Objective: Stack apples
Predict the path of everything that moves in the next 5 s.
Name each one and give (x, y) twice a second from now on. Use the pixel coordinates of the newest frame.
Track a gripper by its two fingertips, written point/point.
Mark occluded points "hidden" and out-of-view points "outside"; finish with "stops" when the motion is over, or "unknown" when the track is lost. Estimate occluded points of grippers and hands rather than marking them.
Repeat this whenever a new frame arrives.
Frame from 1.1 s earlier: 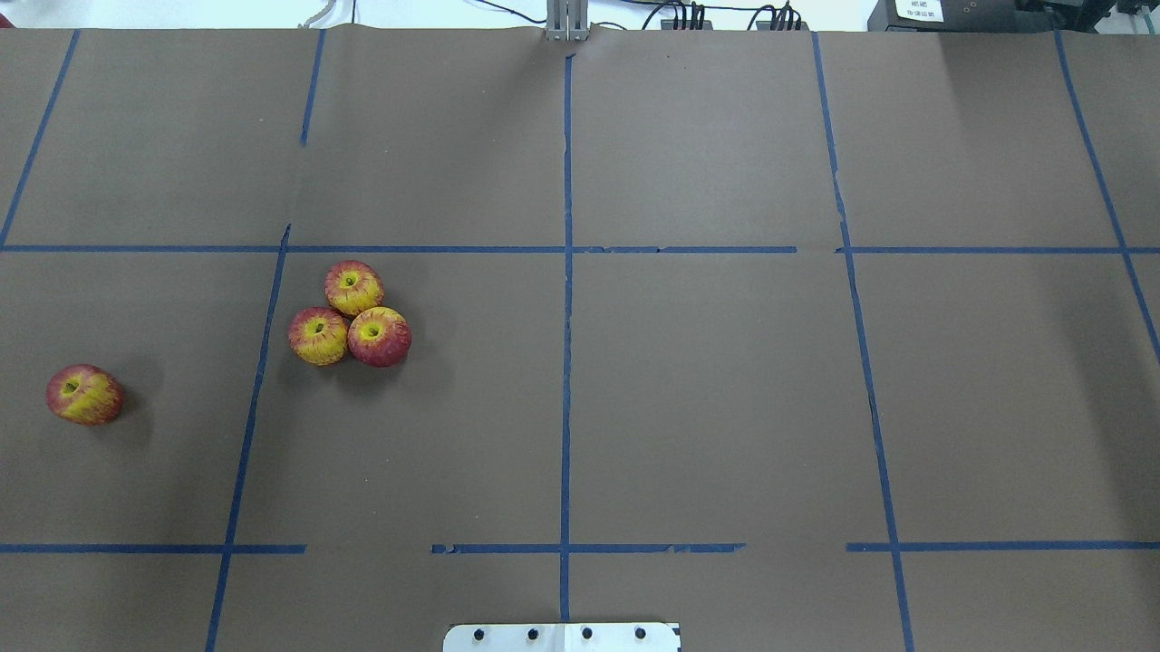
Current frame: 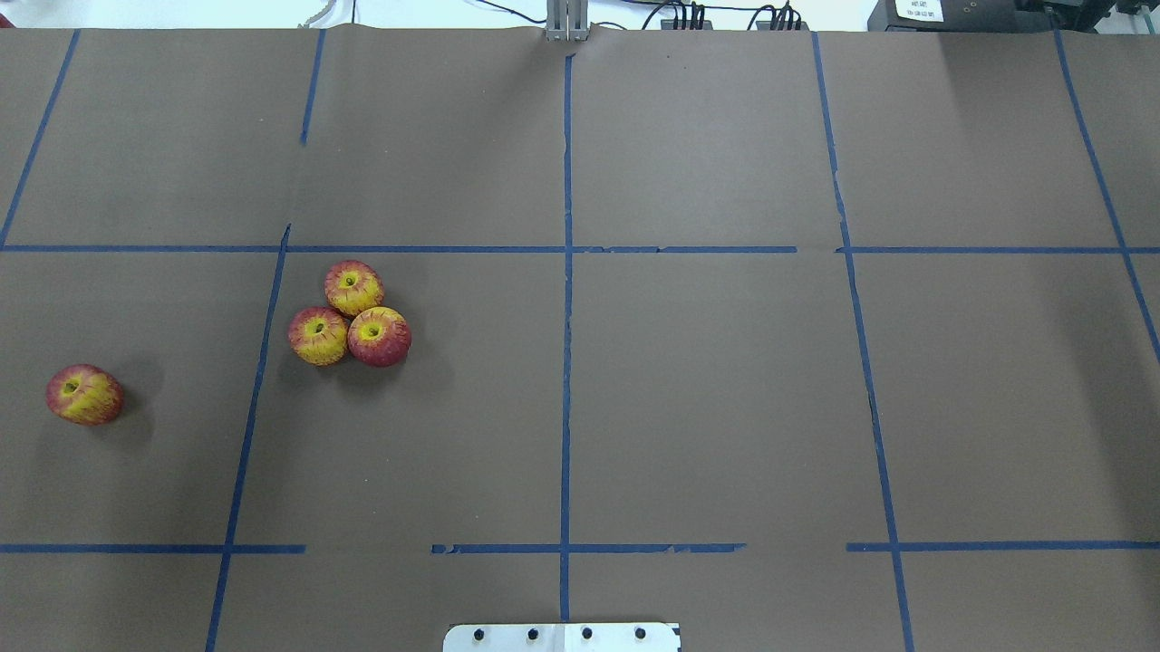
red-yellow apple: (85, 395) (85, 395) (85, 395) (85, 395) (85, 395) (119, 378) (259, 313) (315, 296) (326, 304) stops
robot's left gripper: outside outside/(12, 312) (18, 359)/(84, 360) (38, 386)/(104, 387) (56, 399)/(118, 402) (107, 379)/(156, 379) (255, 321)/(305, 312) (292, 309)/(344, 300) (304, 316)/(355, 309) (311, 323)/(363, 315) (311, 323)/(362, 316)

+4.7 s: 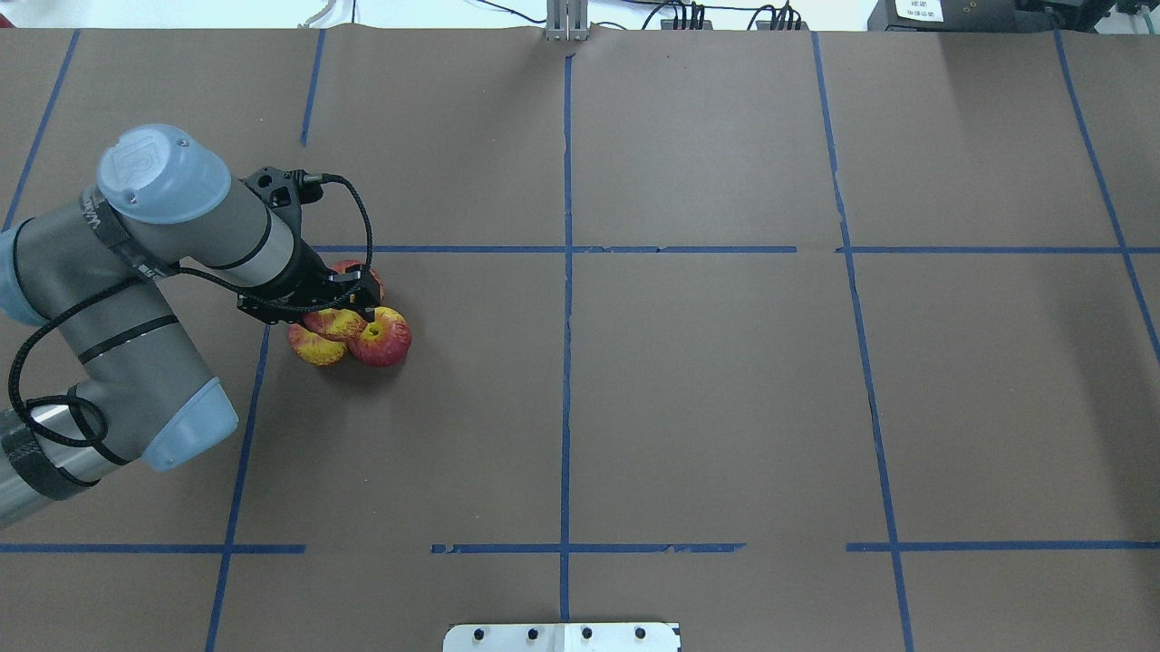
robot's left gripper: (312, 323)/(363, 315) (310, 323)/(362, 316) (308, 321)/(360, 314) (294, 309)/(361, 300) (252, 283)/(326, 276) (85, 257)/(165, 262) outside outside outside outside outside

